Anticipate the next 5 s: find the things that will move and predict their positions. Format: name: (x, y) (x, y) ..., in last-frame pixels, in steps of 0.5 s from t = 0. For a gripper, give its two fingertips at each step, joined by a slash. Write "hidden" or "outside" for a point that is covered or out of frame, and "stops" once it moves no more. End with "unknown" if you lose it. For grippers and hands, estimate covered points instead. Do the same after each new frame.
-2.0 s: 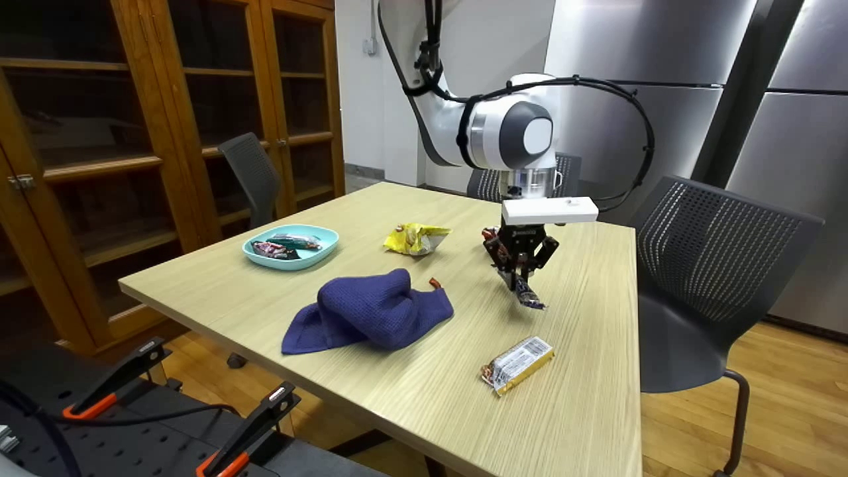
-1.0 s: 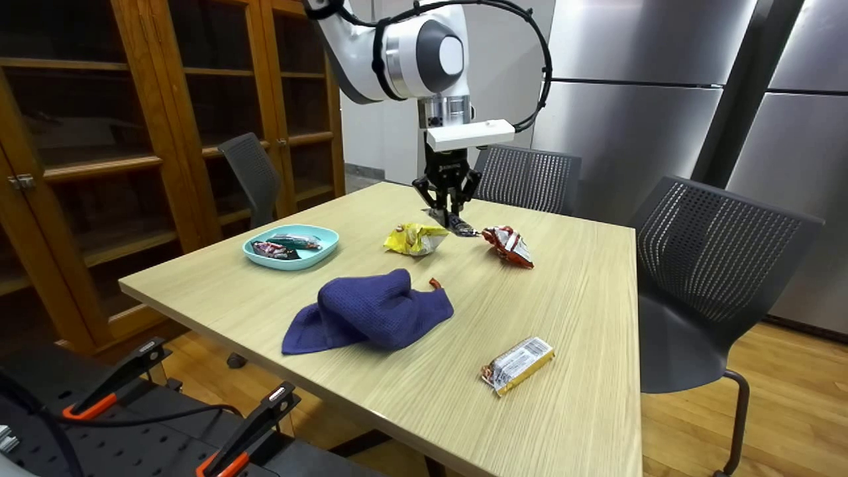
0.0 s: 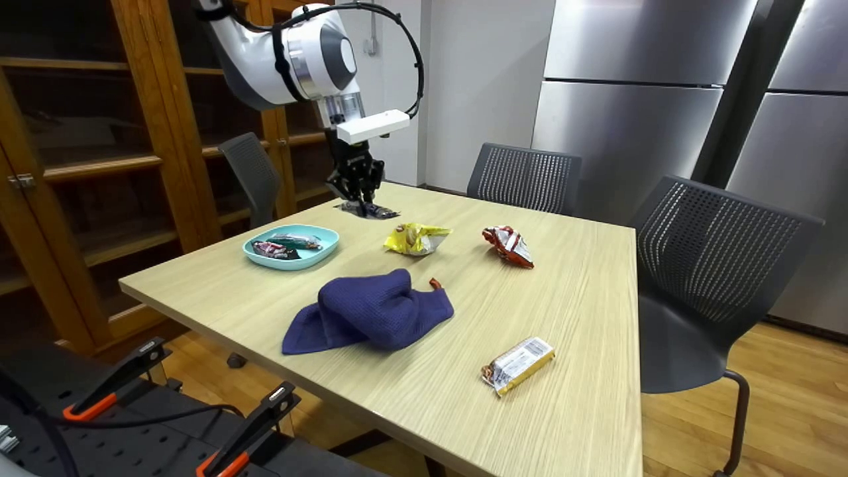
dark-wrapped snack bar: (367, 209) (340, 220) (323, 225) (315, 226) (312, 226) (310, 225) (309, 227) stops
gripper: (369, 214)/(363, 217) (340, 224)/(333, 228) (323, 232)/(317, 235) (311, 231)/(305, 234) (304, 229)/(298, 232) (309, 226)/(303, 229) (312, 225)/(299, 232) (319, 215)/(293, 229) (349, 200)/(316, 212) (384, 189)/(343, 195) (436, 203)/(391, 201)

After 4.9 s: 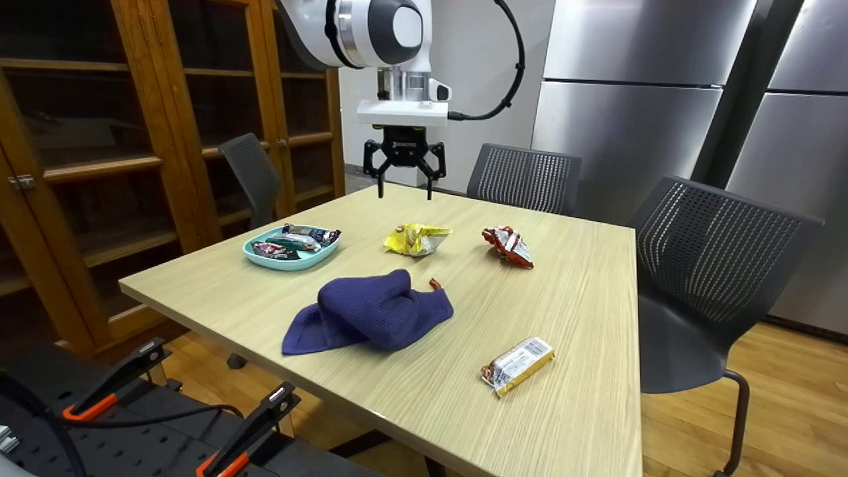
gold and white snack bar: (517, 364) (517, 364) (517, 364) (517, 364) (517, 364) (517, 364) (517, 364) (517, 364) (516, 364) (514, 363) (510, 349)
gripper: (427, 200)/(383, 198) (447, 209)/(401, 208) (445, 216)/(400, 210) (456, 245)/(414, 226) (485, 283)/(443, 256) (512, 315)/(470, 282) (519, 351)/(478, 315) (537, 369)/(493, 333) (542, 376)/(497, 341) (532, 379)/(503, 355) (525, 367)/(505, 352)

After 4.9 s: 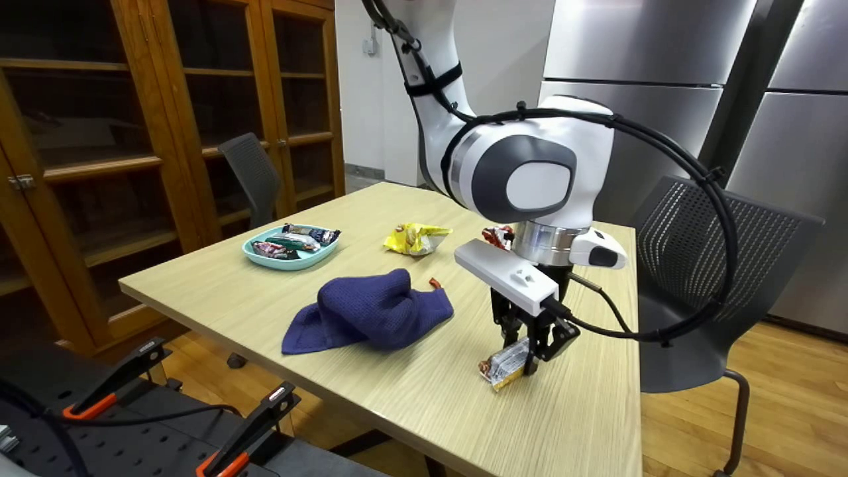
gold and white snack bar: (513, 362) (502, 313) (461, 266) (405, 234) (351, 226) (320, 231) (307, 238) stops
gripper: (526, 374)/(506, 358) (520, 329)/(499, 316) (482, 269)/(462, 260) (419, 237)/(401, 232) (359, 228)/(342, 224) (331, 234)/(314, 231) (319, 240)/(301, 239) (316, 248)/(299, 247) (316, 246)/(299, 246) (319, 244)/(292, 243) (327, 218)/(289, 216)

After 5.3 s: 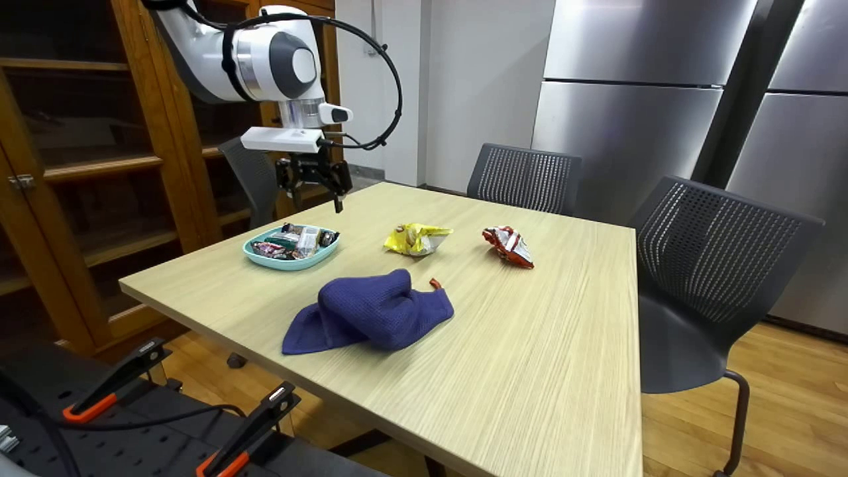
gripper: (336, 212)/(299, 209) (363, 222)/(325, 217) (385, 234)/(343, 229) (400, 251)/(354, 250) (404, 266)/(356, 265) (408, 279)/(362, 278) (411, 281)/(365, 281) (401, 284)/(378, 284) (391, 285)/(390, 285) (394, 276)/(393, 276) (391, 233)/(390, 233)

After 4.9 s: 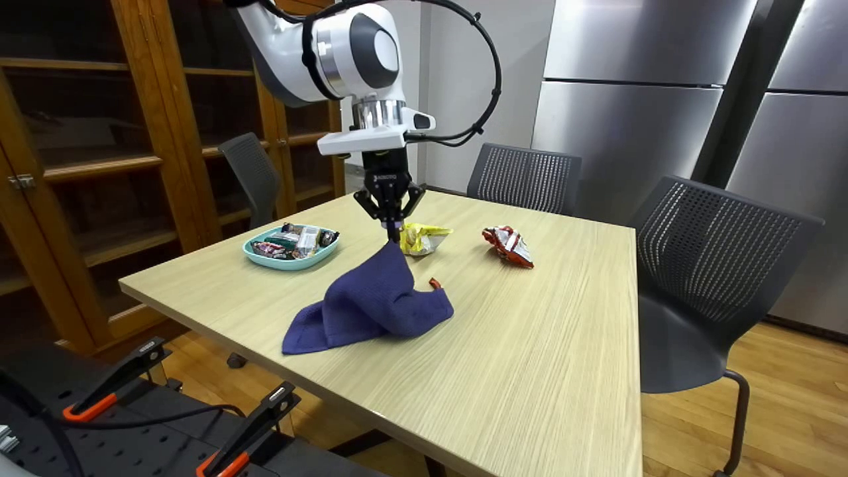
navy blue towel: (371, 305) (371, 291) (368, 280) (368, 271) (372, 254) (389, 232) (396, 218) (387, 216) (375, 215) (363, 214) (350, 212)
gripper: (394, 244)/(393, 244) (381, 216)/(380, 216) (370, 200)/(369, 200) (365, 190)/(364, 190) (371, 175)/(370, 175) (393, 143)/(393, 143) (393, 124)/(393, 124) (371, 135)/(370, 135) (363, 144)/(362, 144) (350, 133)/(349, 133) (333, 125)/(333, 125)

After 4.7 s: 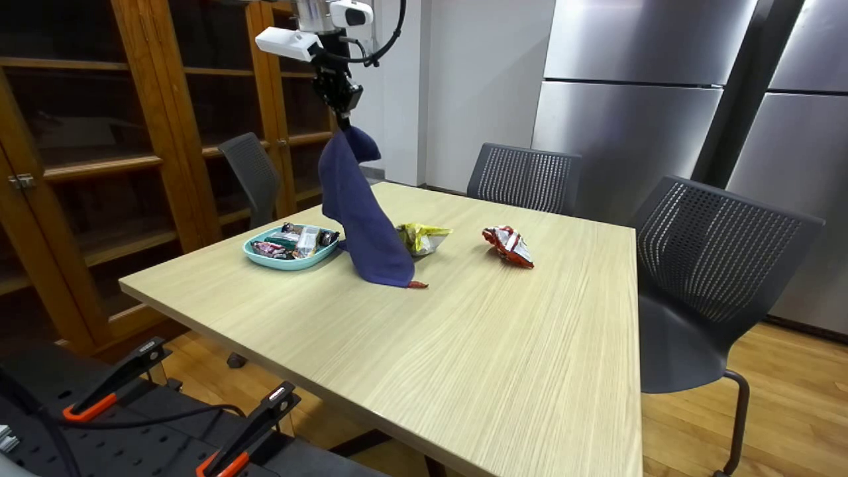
navy blue towel: (359, 213) (345, 212) (330, 211) (325, 209) (313, 204) (305, 203) (300, 199) (294, 194) (285, 196) (276, 204) (275, 211)
gripper: (344, 130)/(344, 130) (328, 125)/(328, 125) (310, 134)/(310, 134) (303, 134)/(302, 134) (293, 126)/(292, 126) (282, 124)/(282, 124) (276, 121)/(275, 121) (272, 110)/(271, 110) (268, 111)/(267, 111) (250, 125)/(249, 125) (249, 142)/(248, 142)

